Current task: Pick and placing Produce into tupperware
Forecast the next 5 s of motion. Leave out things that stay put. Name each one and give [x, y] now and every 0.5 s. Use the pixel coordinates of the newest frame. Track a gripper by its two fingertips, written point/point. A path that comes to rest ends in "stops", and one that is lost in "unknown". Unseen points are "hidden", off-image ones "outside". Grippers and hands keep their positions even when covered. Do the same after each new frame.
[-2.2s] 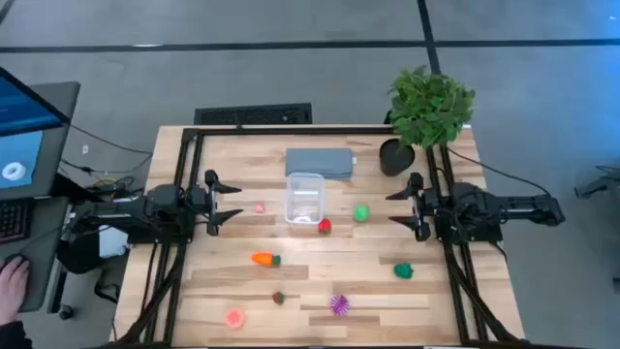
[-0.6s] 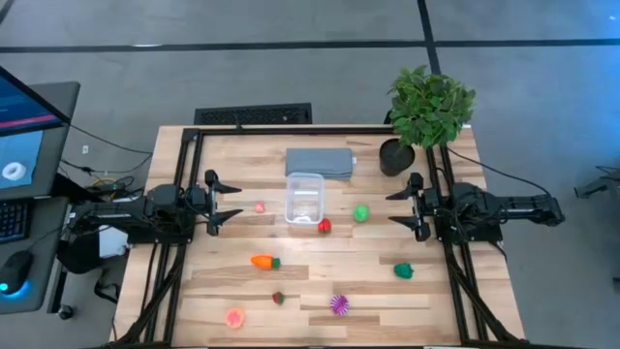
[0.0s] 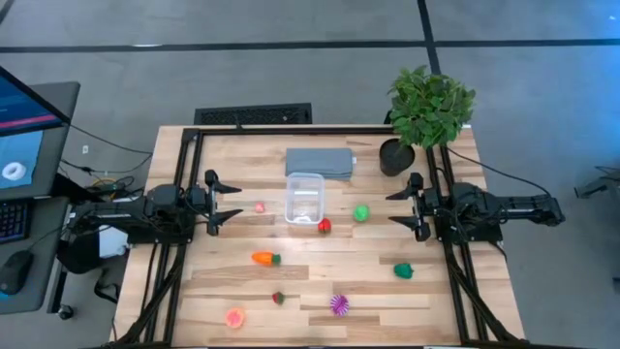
robot's left gripper: [242, 191]/[243, 209] [242, 191]/[243, 209] [242, 191]/[243, 209] [243, 192]/[243, 209] [240, 183]/[243, 199] [232, 169]/[241, 185] [235, 172]/[242, 187] [247, 190]/[252, 206] [253, 195]/[257, 210] [259, 198]/[261, 213] [262, 201]/[264, 214]
robot's right gripper: [389, 218]/[386, 198] [389, 218]/[386, 198] [389, 218]/[386, 198] [388, 218]/[387, 197] [394, 209]/[389, 192] [389, 188]/[394, 173] [386, 203]/[387, 186] [379, 215]/[380, 198] [374, 217]/[375, 199] [371, 219]/[372, 201] [370, 222]/[370, 205]

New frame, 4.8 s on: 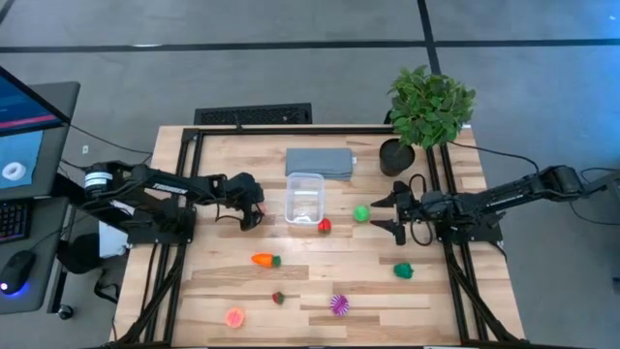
small pink toy fruit: [260, 207] [260, 207] [260, 207] [260, 205] [261, 204] hidden [295, 199] [306, 207] [311, 215] stops
robot's left gripper: [262, 200]/[264, 214] [262, 202]/[263, 213] [262, 203]/[263, 211] [264, 202]/[265, 209] [266, 198]/[267, 205] [280, 192]/[279, 200] [301, 197]/[300, 204] [310, 201]/[309, 209] [313, 196]/[310, 211] [294, 200]/[291, 216] [261, 203]/[260, 220]

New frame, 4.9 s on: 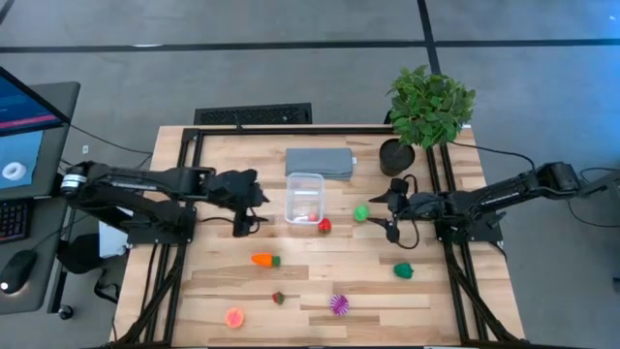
round green toy fruit: [361, 213] [361, 213] [361, 213] [362, 213] [362, 214] [362, 214] [359, 213] [356, 211] [347, 207] [336, 201] [325, 195]
robot's left gripper: [268, 202]/[267, 219] [251, 206]/[251, 223] [246, 203]/[247, 219] stops
robot's right gripper: [366, 219]/[369, 200] [360, 219]/[363, 201] [362, 220]/[364, 202] [358, 224]/[360, 203] [358, 225]/[359, 205] [360, 223]/[361, 207] [359, 220]/[361, 205] [356, 219]/[358, 204] [346, 217]/[348, 202] [331, 210]/[331, 193] [322, 204]/[322, 186]

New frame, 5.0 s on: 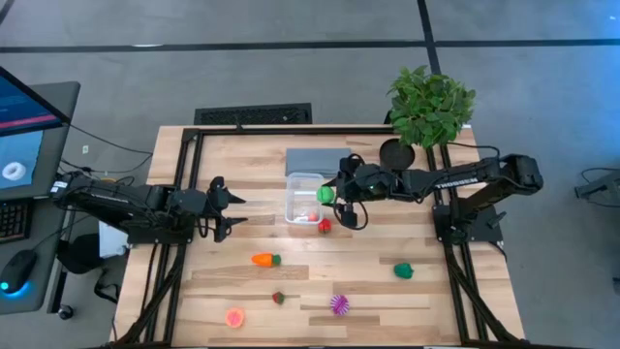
round green toy fruit: [325, 195] [312, 196] [304, 198] [303, 201] [302, 202] [301, 199] stops
robot's right gripper: [322, 204]/[322, 186] [312, 207]/[311, 189] [299, 205]/[298, 188] [302, 208]/[301, 192] [303, 213]/[300, 197] [303, 215]/[300, 195] [319, 220]/[315, 200] [333, 230]/[331, 210] stops

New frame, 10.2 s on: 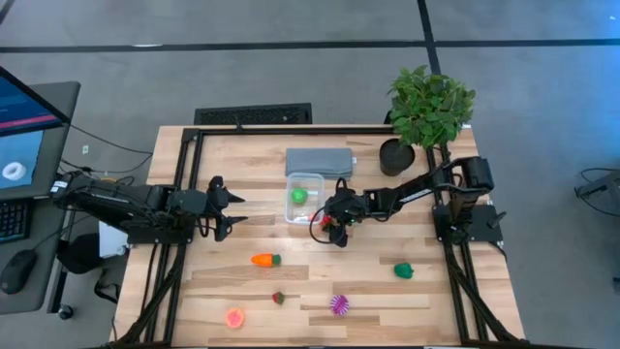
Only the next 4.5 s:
red toy strawberry: [326, 223] [336, 221] [337, 219] [338, 219] [337, 215] [335, 208] [333, 201] [326, 197] [315, 194] [305, 191]
robot's right gripper: [324, 231]/[326, 217] [333, 229]/[336, 215] [336, 226]/[339, 212] [337, 225]/[339, 213] [339, 226]/[341, 213] [339, 222]/[341, 209] [335, 209]/[337, 195] [327, 199]/[329, 184] [314, 201]/[316, 186] [303, 198]/[305, 185]

